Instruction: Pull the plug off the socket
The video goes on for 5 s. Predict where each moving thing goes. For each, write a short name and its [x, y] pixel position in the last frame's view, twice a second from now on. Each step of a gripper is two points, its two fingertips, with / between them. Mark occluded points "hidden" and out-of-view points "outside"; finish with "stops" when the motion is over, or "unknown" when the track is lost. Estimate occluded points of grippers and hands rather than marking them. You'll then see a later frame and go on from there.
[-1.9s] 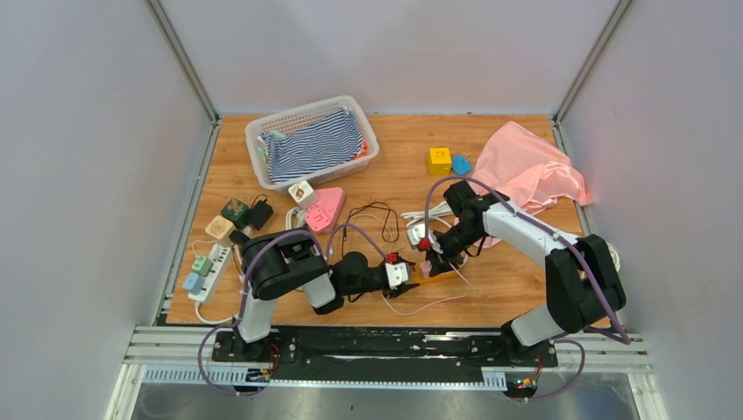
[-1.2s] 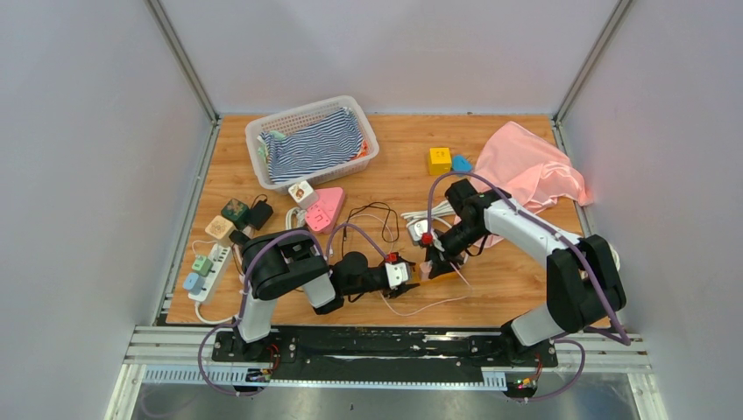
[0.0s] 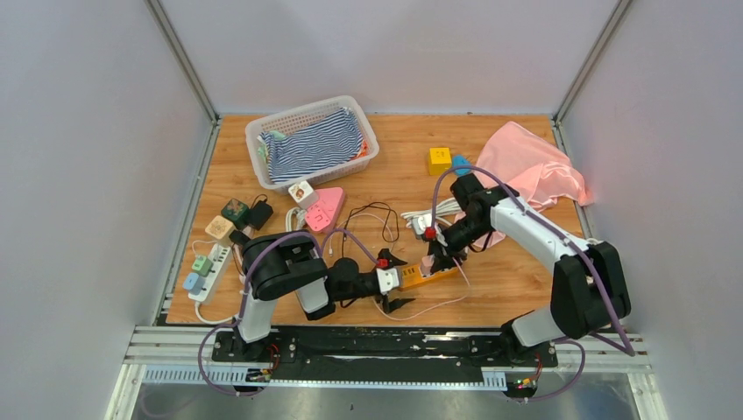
small pink plug: [428, 262] [431, 245] hidden hidden hidden hidden hidden [464, 169] [468, 182] [470, 182] hidden
thin pink cable: [409, 278] [410, 275] [415, 256] [423, 229] [435, 202] [441, 196] [425, 221] [422, 224] stops
robot's left gripper: [409, 265]/[416, 299] [407, 251]/[418, 287] [371, 235]/[391, 265] [368, 241]/[389, 267] [365, 239]/[388, 264] stops
robot's right gripper: [431, 270]/[427, 261] [433, 261]/[430, 251] [434, 207]/[434, 197] [437, 139]/[440, 128] [485, 53]/[495, 44] [499, 72]/[509, 68] [469, 140]/[476, 137] [460, 154]/[476, 149] [463, 131]/[483, 116] [469, 160]/[485, 144] [422, 226]/[427, 209]

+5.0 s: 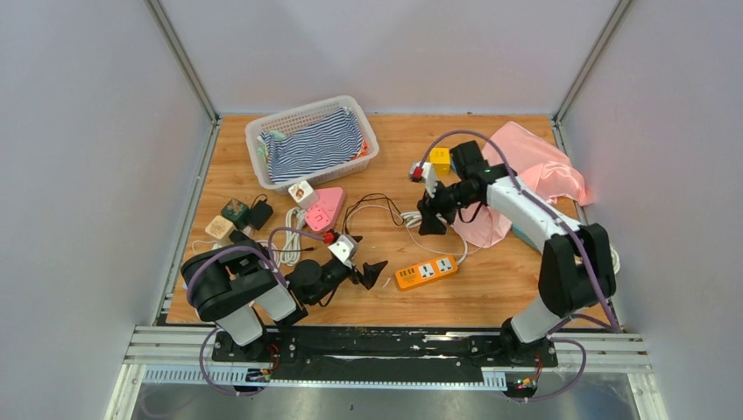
thin pink cable: [420, 227] [420, 227] [420, 227] [417, 222] [419, 197] [429, 139] [435, 105] [451, 131] [462, 146] stops
robot's left gripper: [363, 237]/[387, 259] [353, 232]/[381, 249] [352, 232]/[379, 248] [352, 232]/[379, 248] [352, 232]/[379, 248] [351, 232]/[379, 248] [351, 232]/[379, 248] [360, 236]/[385, 256] [377, 247]/[395, 272] [392, 253]/[413, 282] [355, 253]/[380, 279]
robot's right gripper: [419, 232]/[424, 215] [413, 247]/[418, 234] [414, 249]/[416, 244] [417, 246]/[417, 246] [433, 209]/[433, 209] [456, 132]/[456, 132] [459, 109]/[460, 109] [458, 138]/[470, 130] [463, 198]/[474, 184] [449, 239]/[452, 223] [444, 276]/[438, 254]

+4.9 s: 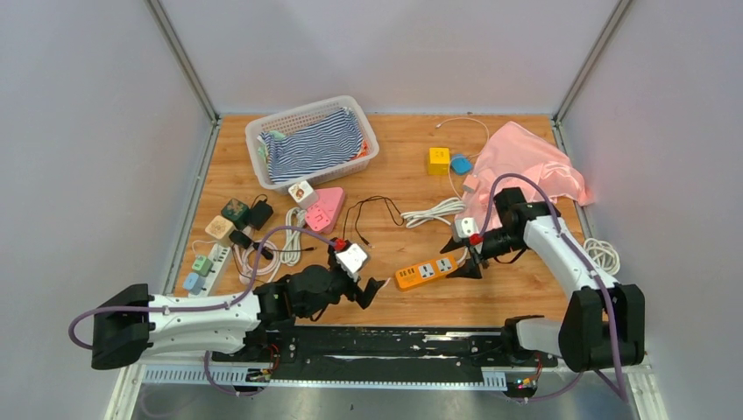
orange power strip: [426, 273] [426, 273] [426, 273] [426, 273] [426, 273] [426, 273] [428, 268] [427, 247] [418, 214] [427, 224] [427, 207]
bundled white power cord: [435, 215] [435, 215] [435, 215] [435, 215] [435, 215] [435, 215] [435, 215] [436, 213] [439, 208] [440, 207] [450, 194]
robot's left gripper: [360, 253]/[384, 280] [338, 251]/[367, 272] stops
robot's right gripper: [445, 276]/[440, 253] [431, 282]/[423, 260] [430, 284]/[423, 262] [430, 281]/[424, 264] [430, 281]/[425, 264] [430, 280]/[425, 263] [432, 282]/[427, 265] [431, 255]/[429, 238] [417, 220]/[419, 204] [427, 235]/[431, 222] [425, 215]/[430, 203]

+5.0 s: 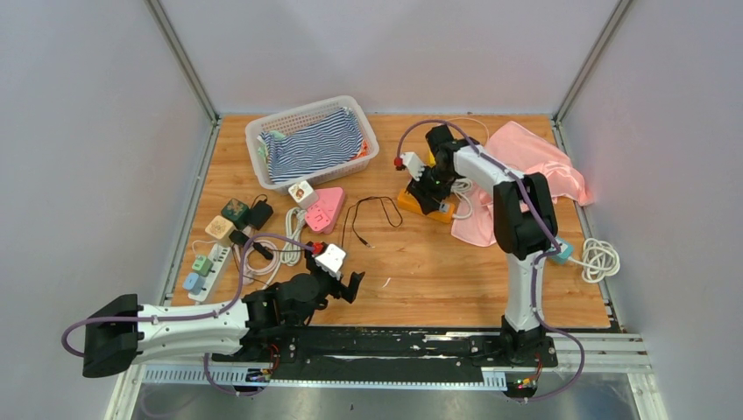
orange power strip: [427, 205] [423, 180] [429, 161] [435, 154] stops
thin pink cable: [464, 146] [472, 137] [482, 129] [486, 125] stops
bundled white power cord: [450, 193] [450, 173] [452, 155] [454, 145] stops
yellow cube socket: [439, 161] hidden hidden hidden hidden [450, 123] stops
robot's left gripper: [335, 250]/[364, 271] [334, 251]/[364, 271] [334, 251]/[364, 271] [334, 252]/[363, 272] [332, 250]/[362, 269] [324, 227]/[357, 243] [312, 216]/[348, 226] [336, 201]/[369, 209] [326, 215]/[358, 223] [321, 227]/[350, 238] [323, 223]/[352, 223]
robot's right gripper: [425, 212]/[430, 200] [422, 186]/[429, 175] [431, 164]/[440, 152] [432, 167]/[449, 146] [436, 174]/[457, 148] [433, 237]/[446, 203] [432, 243]/[440, 206] [428, 250]/[434, 213] [443, 248]/[453, 214] [448, 247]/[459, 215] [448, 252]/[457, 218]

